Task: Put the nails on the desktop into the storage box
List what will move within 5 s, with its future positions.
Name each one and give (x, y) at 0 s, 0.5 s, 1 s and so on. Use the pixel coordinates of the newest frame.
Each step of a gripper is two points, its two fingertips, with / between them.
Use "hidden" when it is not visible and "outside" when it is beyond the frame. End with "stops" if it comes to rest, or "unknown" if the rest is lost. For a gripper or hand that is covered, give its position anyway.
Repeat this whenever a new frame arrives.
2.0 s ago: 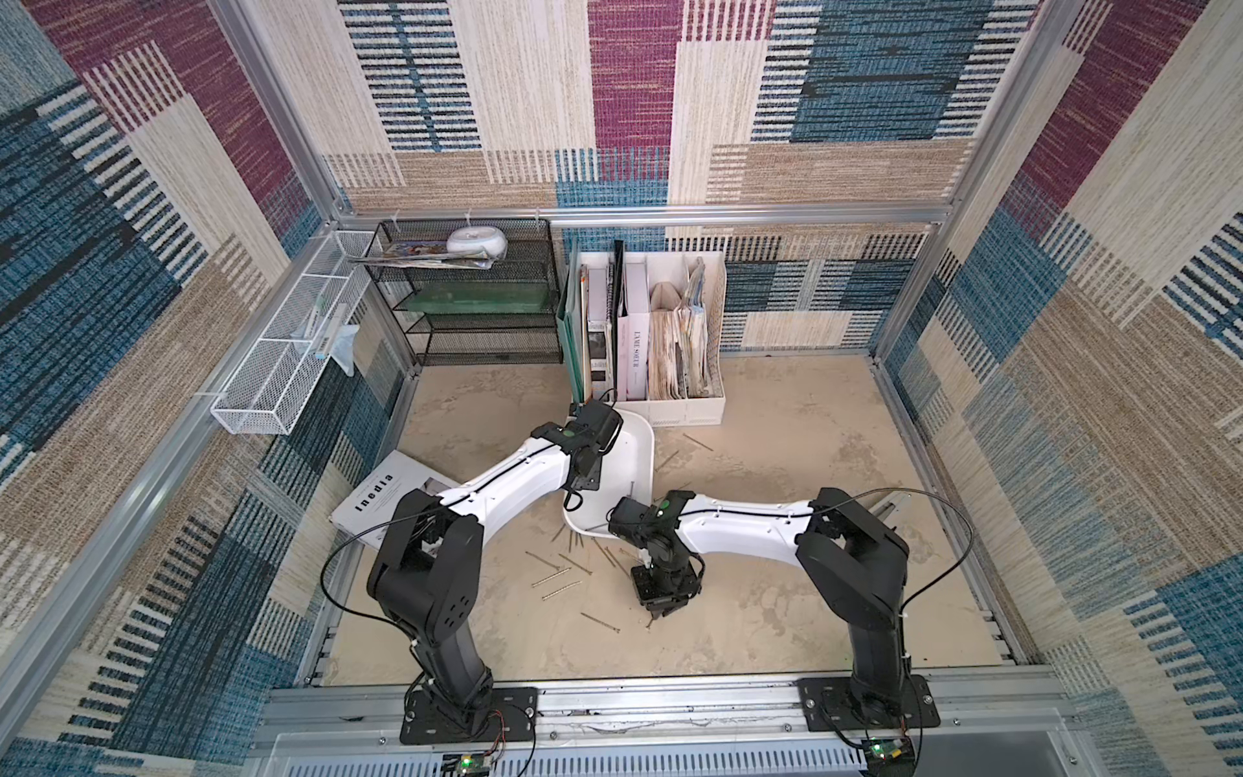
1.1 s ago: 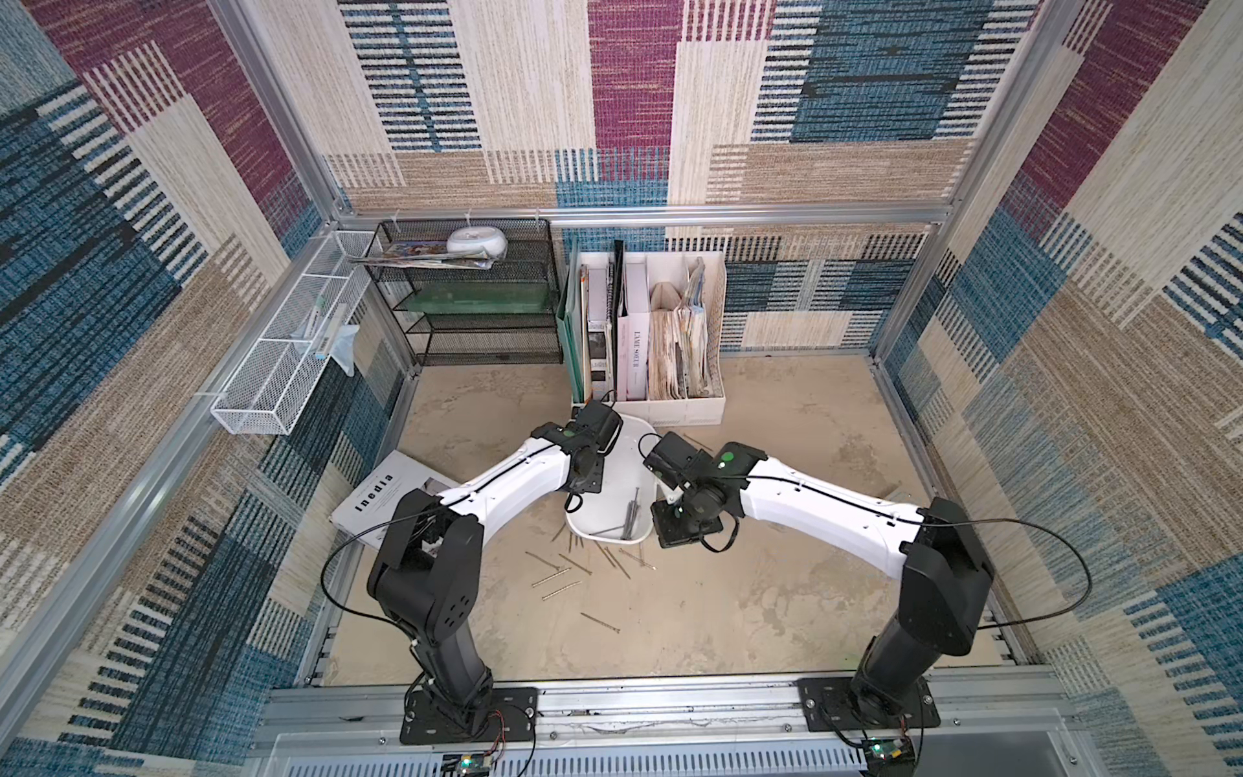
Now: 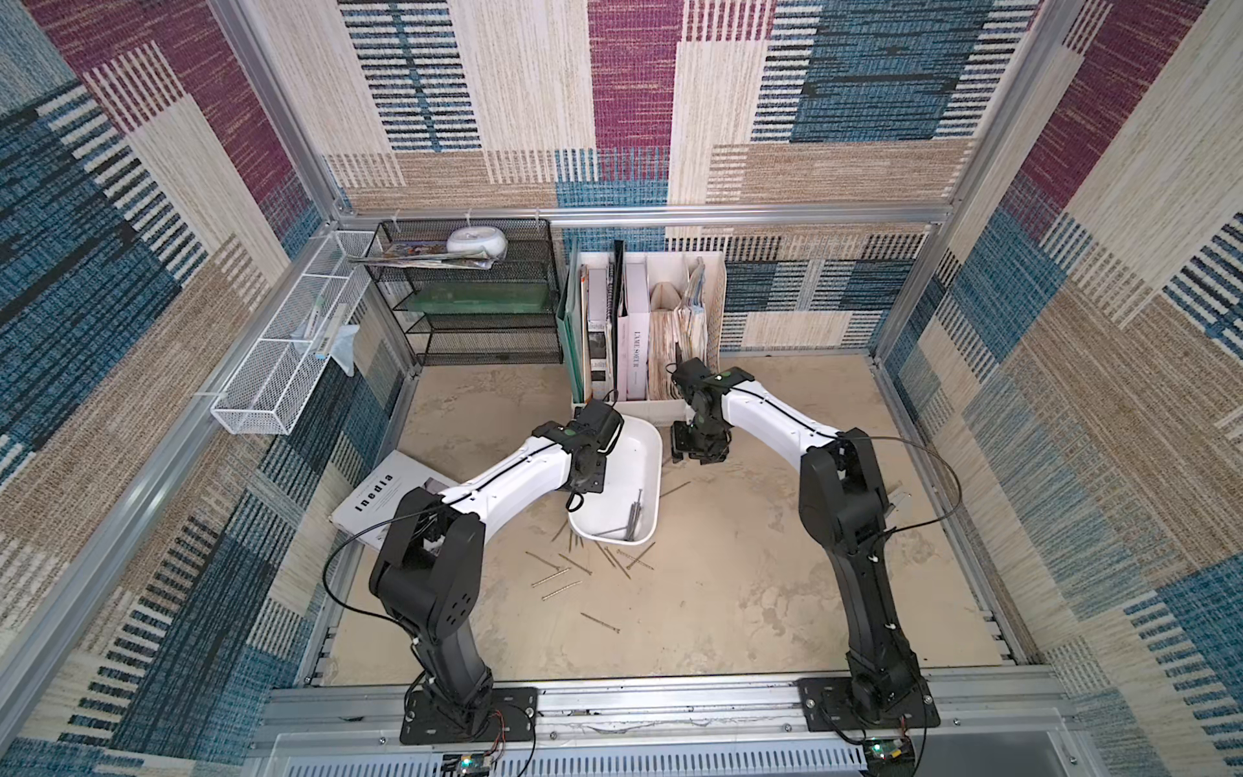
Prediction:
thin metal nail: (676, 488) (676, 488) (677, 493) (680, 501) (699, 509) (703, 499) (701, 498) (701, 490) (701, 480) (678, 491) (649, 507)
right gripper: (680, 458)/(695, 460) (672, 482)/(693, 484) (677, 483)/(694, 484) (688, 486)/(697, 484) (691, 484)/(699, 482) (695, 472)/(703, 470) (694, 483)/(701, 481) (694, 483)/(702, 481) (695, 479)/(703, 478) (688, 468)/(695, 472) (679, 456)/(684, 465)

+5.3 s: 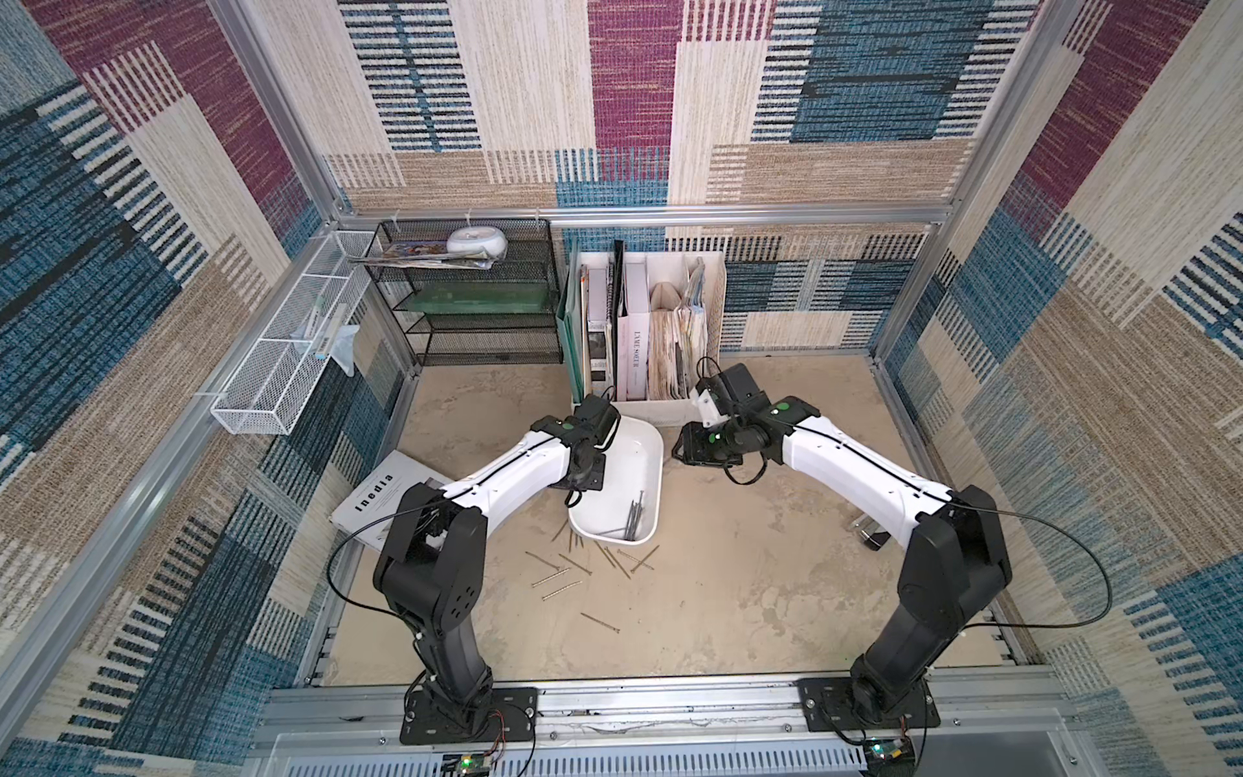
thin metal nail: hidden (697, 455) (697, 455) (700, 461) (703, 468) (699, 485) (684, 519) (694, 538) (722, 548) (750, 557) (759, 554)
right gripper: (674, 449)/(678, 460) (693, 447)/(703, 458) (691, 443)/(701, 455) (694, 451)/(703, 461) (697, 459)/(704, 466) (695, 465)/(701, 472) (684, 467)/(690, 476) (694, 489)/(701, 497) (717, 523)/(727, 528) (740, 557)/(754, 559) (745, 554)/(759, 554)

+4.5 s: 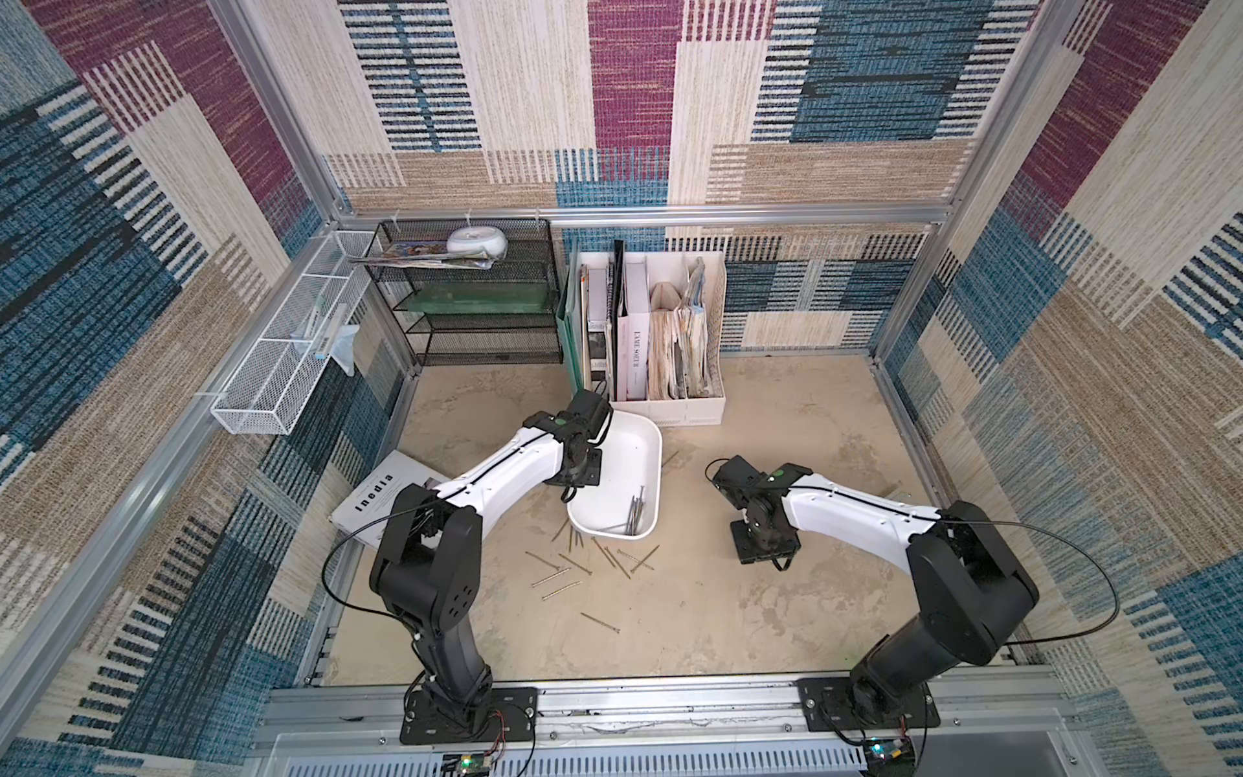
white storage box: (614, 474) (614, 474) (614, 474) (614, 473) (614, 472) (614, 472) (618, 468) (627, 470) (645, 472) (662, 474) (680, 476)
thin metal nail: (633, 513) (633, 513) (633, 513) (633, 513) (633, 513) (633, 513) (635, 507) (635, 511) (655, 512) (675, 513) (695, 515)
thin metal nail: (750, 557) (759, 554) (757, 555) (718, 537) (656, 507) (625, 511) (620, 515) (620, 517) (639, 520) (658, 523) (678, 526)
left gripper: (577, 482)/(585, 482) (577, 482)/(585, 482) (577, 482)/(585, 482) (577, 482)/(585, 482) (577, 482)/(585, 482) (577, 482)/(585, 482) (579, 476)/(587, 476) (588, 480)/(596, 482) (603, 481)/(611, 482) (618, 482)/(626, 483) (633, 484)/(641, 484)
right gripper: (740, 557)/(754, 559) (745, 554)/(759, 554) (747, 555)/(757, 555) (710, 534)/(716, 536) (646, 499)/(651, 504) (618, 480)/(623, 488) (680, 468)/(686, 480) (684, 493)/(693, 507) (694, 492)/(703, 506) (704, 491)/(713, 506) (715, 490)/(723, 505)

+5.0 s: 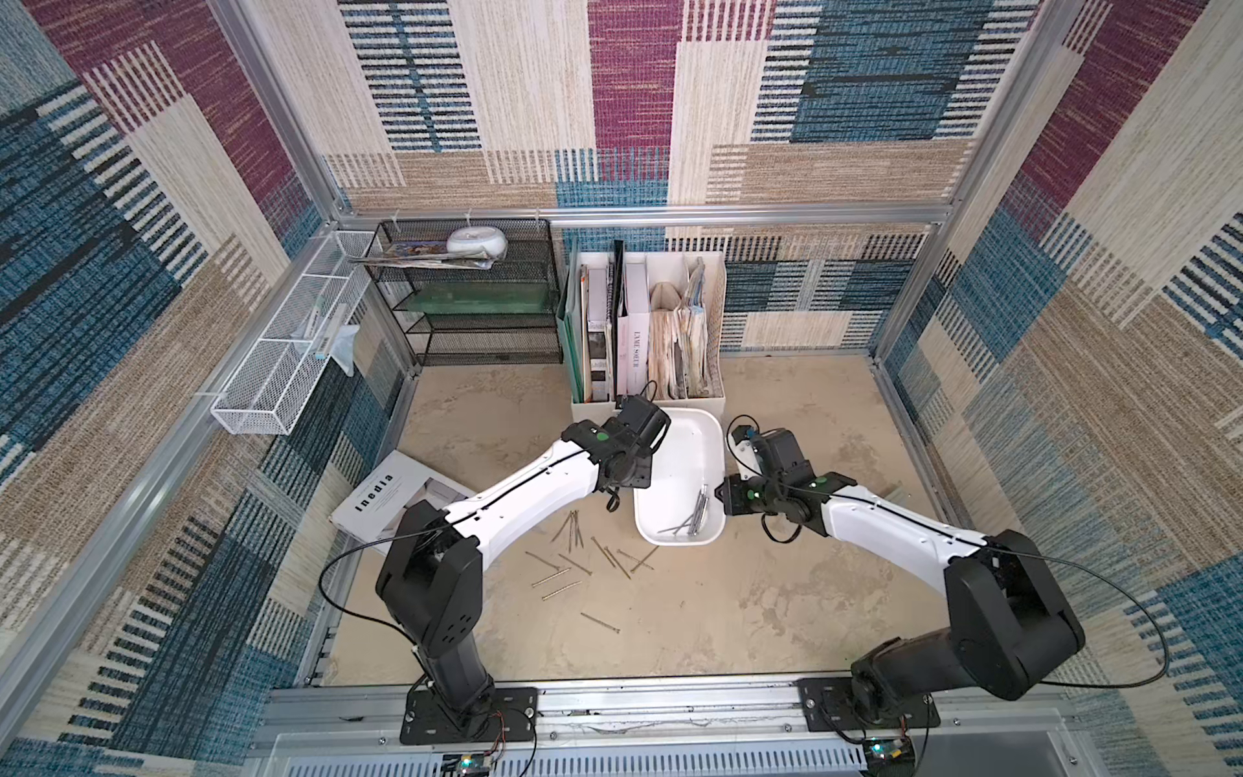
white storage box: (680, 476) (707, 477) (734, 477) (749, 479) (748, 480) (738, 478) (724, 476) (711, 476) (707, 476) (714, 473) (725, 468)
thin metal nail: (695, 515) (718, 519) (740, 524) (754, 526) (754, 526) (741, 526) (727, 525) (712, 524) (707, 524) (710, 521) (717, 516)
thin metal nail: (678, 526) (699, 529) (721, 531) (734, 532) (734, 532) (723, 532) (711, 531) (703, 529) (700, 528) (704, 524) (712, 517)
thin metal nail: hidden hidden hidden (665, 461) (662, 464) (636, 478) (649, 490) (694, 502) (700, 519) (706, 519) (716, 514)
left gripper: (633, 484)/(641, 484) (641, 475)/(651, 478) (648, 467)/(662, 472) (655, 461)/(670, 467) (660, 462)/(668, 466) (635, 476)/(643, 480) (646, 488)/(654, 490) (690, 497)/(698, 499) (691, 512)/(707, 514) (655, 531)/(673, 534) (633, 552)/(651, 557)
right gripper: (715, 490)/(723, 505) (742, 493)/(749, 504) (768, 497)/(776, 504) (785, 499)/(792, 503) (785, 499)/(792, 503) (771, 501)/(779, 504) (755, 500)/(763, 504) (741, 501)/(749, 505) (737, 501)/(744, 505) (742, 499)/(749, 503) (750, 495)/(758, 499)

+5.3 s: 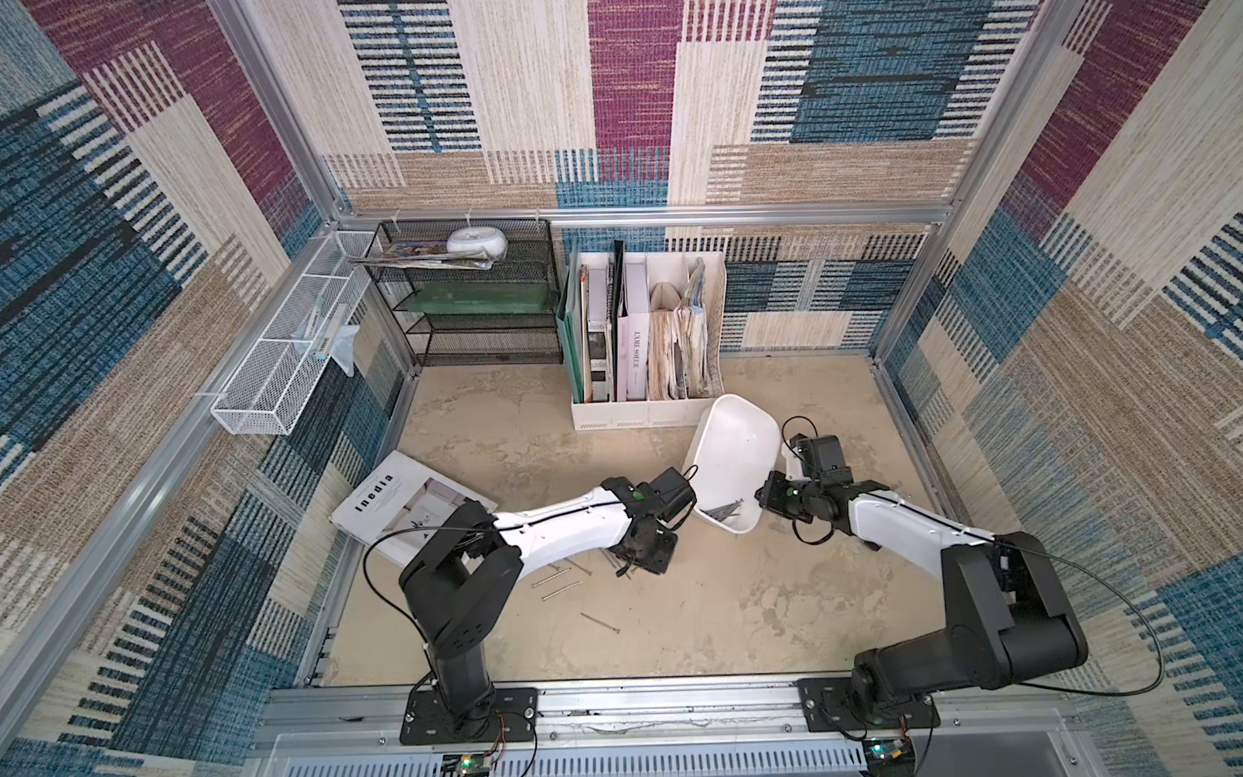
white storage box: (734, 464) (735, 464) (734, 465) (714, 469) (700, 468) (694, 466) (700, 462) (717, 456) stops
thin metal nail: (724, 511) (726, 511) (726, 511) (711, 514) (698, 513) (691, 512) (698, 507) (712, 500) (721, 499) stops
thin metal nail: (719, 513) (720, 513) (720, 513) (705, 516) (692, 515) (686, 514) (692, 509) (707, 502) (717, 501) stops
thin metal nail: (723, 509) (724, 509) (724, 509) (709, 512) (696, 511) (689, 510) (696, 505) (710, 498) (719, 497) stops
thin metal nail: (643, 559) (642, 556) (645, 544) (679, 496) (693, 501) (690, 509) (700, 507) (714, 500) (723, 499) stops
left gripper: (639, 565)/(656, 571) (642, 558)/(654, 562) (646, 542)/(654, 544) (676, 493)/(684, 495) (688, 493)/(701, 497) (672, 491)/(689, 495) (641, 517)/(658, 520) (612, 561)/(630, 561) (623, 553)/(642, 550) (626, 543)/(646, 542) (624, 557)/(639, 557)
right gripper: (757, 491)/(765, 495) (759, 491)/(767, 495) (759, 492)/(767, 496) (743, 493)/(751, 497) (729, 493)/(737, 497) (722, 493)/(730, 497) (728, 490)/(735, 493) (743, 484)/(750, 488) stops

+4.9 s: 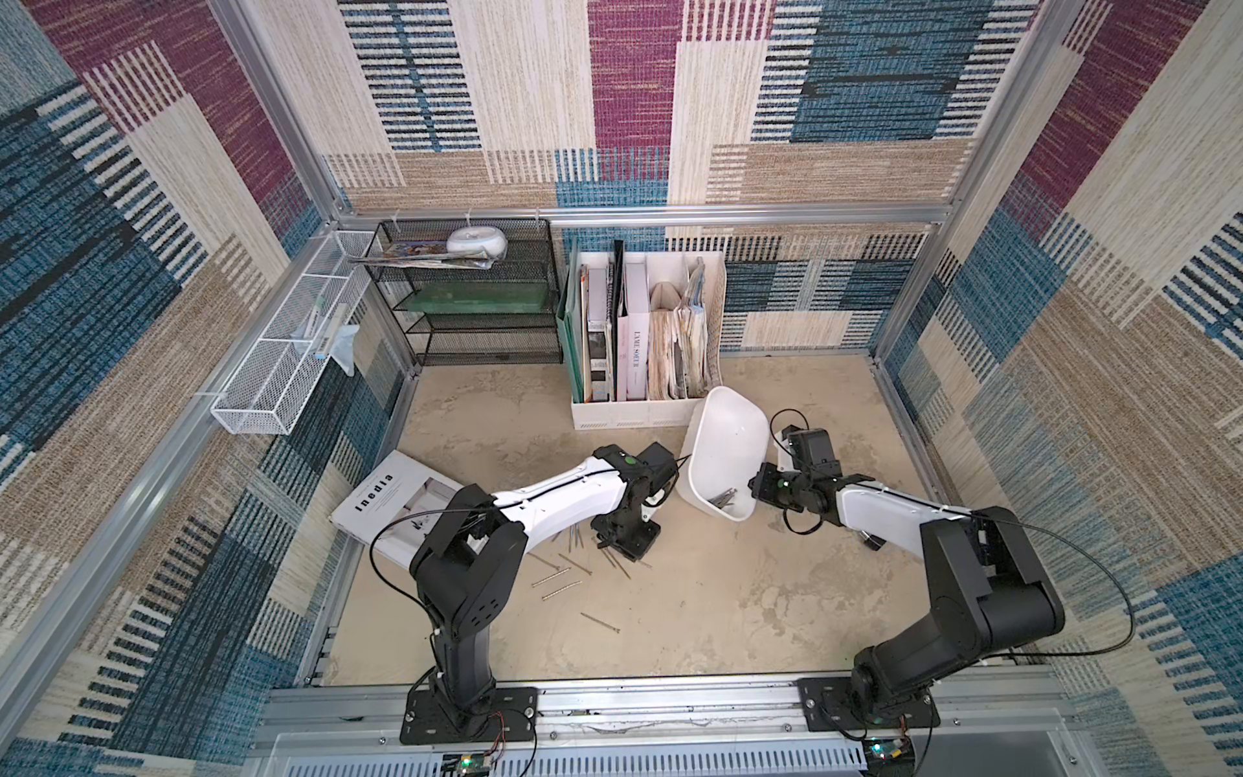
thin metal nail: (633, 557) (635, 558) (637, 559) (638, 559) (643, 557) (668, 521) (706, 488) (697, 497) (707, 503) stops
left gripper: (623, 552)/(639, 559) (629, 564)/(642, 557) (635, 565)/(646, 559) (636, 563)/(644, 559) (641, 561)/(649, 556) (664, 525)/(672, 520) (702, 488)/(711, 485) (687, 488)/(700, 488) (654, 507)/(673, 506) (585, 550)/(604, 545) (579, 550)/(596, 542)

